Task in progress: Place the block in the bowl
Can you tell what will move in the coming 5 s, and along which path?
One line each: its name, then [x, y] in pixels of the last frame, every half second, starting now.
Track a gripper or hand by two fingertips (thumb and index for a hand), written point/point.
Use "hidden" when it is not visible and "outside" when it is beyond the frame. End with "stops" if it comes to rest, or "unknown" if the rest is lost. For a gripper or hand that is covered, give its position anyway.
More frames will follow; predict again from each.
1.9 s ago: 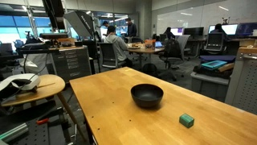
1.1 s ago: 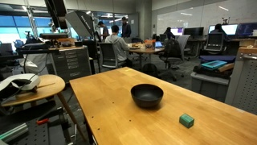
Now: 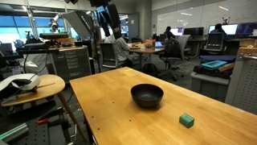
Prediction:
human hand: outside [10, 43]/[12, 49] [8, 49]/[14, 52] [9, 60]/[14, 64] [14, 61]/[14, 67] [15, 65]/[15, 71] [14, 68]/[16, 72] outside outside outside outside
gripper: [119, 38]/[109, 37] [142, 46]/[130, 45] [162, 55]/[148, 53] [177, 68]/[159, 65] [183, 82]/[163, 76] [187, 92]/[167, 84] [187, 99]/[167, 91] [185, 107]/[166, 98] [193, 116]/[172, 106] [207, 122]/[184, 110] [200, 125]/[179, 113]

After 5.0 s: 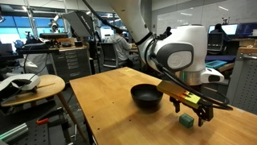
green block: [187, 120] [187, 120] [188, 122] [186, 112] [181, 98] [167, 91] [153, 94] [146, 98] [146, 99] stops
human hand: outside outside outside outside [16, 60]/[18, 64] [12, 61]/[13, 64] [7, 63]/[10, 66] [6, 66]/[10, 68] outside outside outside
gripper: [200, 125]/[179, 113] [196, 127]/[180, 117] [194, 127]/[183, 121] [195, 123]/[184, 116] [187, 101]/[177, 97] [170, 93]/[162, 90] [156, 96]/[149, 93] [148, 102]/[142, 98] [151, 103]/[142, 98] [155, 96]/[142, 90] [154, 72]/[141, 68]

